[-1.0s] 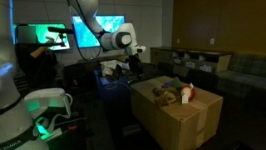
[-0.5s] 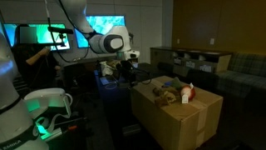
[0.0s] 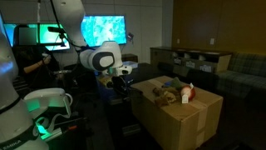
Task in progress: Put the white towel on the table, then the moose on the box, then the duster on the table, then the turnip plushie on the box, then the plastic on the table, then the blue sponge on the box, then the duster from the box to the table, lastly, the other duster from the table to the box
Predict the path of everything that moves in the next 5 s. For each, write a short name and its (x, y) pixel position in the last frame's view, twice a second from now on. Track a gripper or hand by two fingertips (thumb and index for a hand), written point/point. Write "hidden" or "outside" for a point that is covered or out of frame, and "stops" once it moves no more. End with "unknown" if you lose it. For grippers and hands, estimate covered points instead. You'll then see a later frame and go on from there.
clear plastic container: (131, 130) (131, 130) (131, 130) (132, 135) (133, 140) stops
black duster: (129, 123) (129, 123) hidden hidden hidden hidden hidden hidden (131, 133) stops
human hand on the left: (48, 57)/(51, 59) (49, 65)/(52, 66) (50, 68)/(53, 70) (51, 70)/(54, 71) (48, 69)/(51, 71) (47, 65)/(50, 67) (49, 66)/(53, 68) (52, 68)/(55, 69) stops
gripper: (125, 102)/(120, 99) (128, 117)/(123, 112) (127, 131)/(123, 125) (134, 136)/(130, 130) (138, 140)/(133, 133) (140, 142)/(134, 131) (134, 135)/(128, 125) (130, 129)/(124, 120) (130, 130)/(123, 121) (130, 132)/(124, 123) (130, 134)/(124, 125)

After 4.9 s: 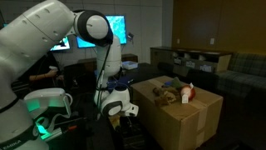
black duster: (131, 133) (131, 133) (130, 130) (126, 116) (123, 98) (123, 81) (130, 81) (136, 80) (140, 83) (144, 84) (148, 85)
human hand on the left: (54, 70)/(57, 71) (52, 66)/(55, 67) (45, 55)/(48, 56) (44, 44)/(48, 46) (47, 38)/(51, 39) (55, 39)/(59, 40) (60, 43)/(64, 45) (65, 48)/(69, 49) (67, 49)/(70, 51) (67, 49)/(71, 51) (65, 47)/(68, 48)
gripper: (130, 133)/(124, 124) (129, 132)/(126, 127) (129, 130)/(125, 124) (120, 120)/(116, 114) (119, 99)/(115, 95) (125, 81)/(120, 78) (133, 77)/(127, 75) (140, 82)/(134, 81) (144, 84)/(139, 84) (148, 84)/(143, 84) (152, 83)/(144, 83)

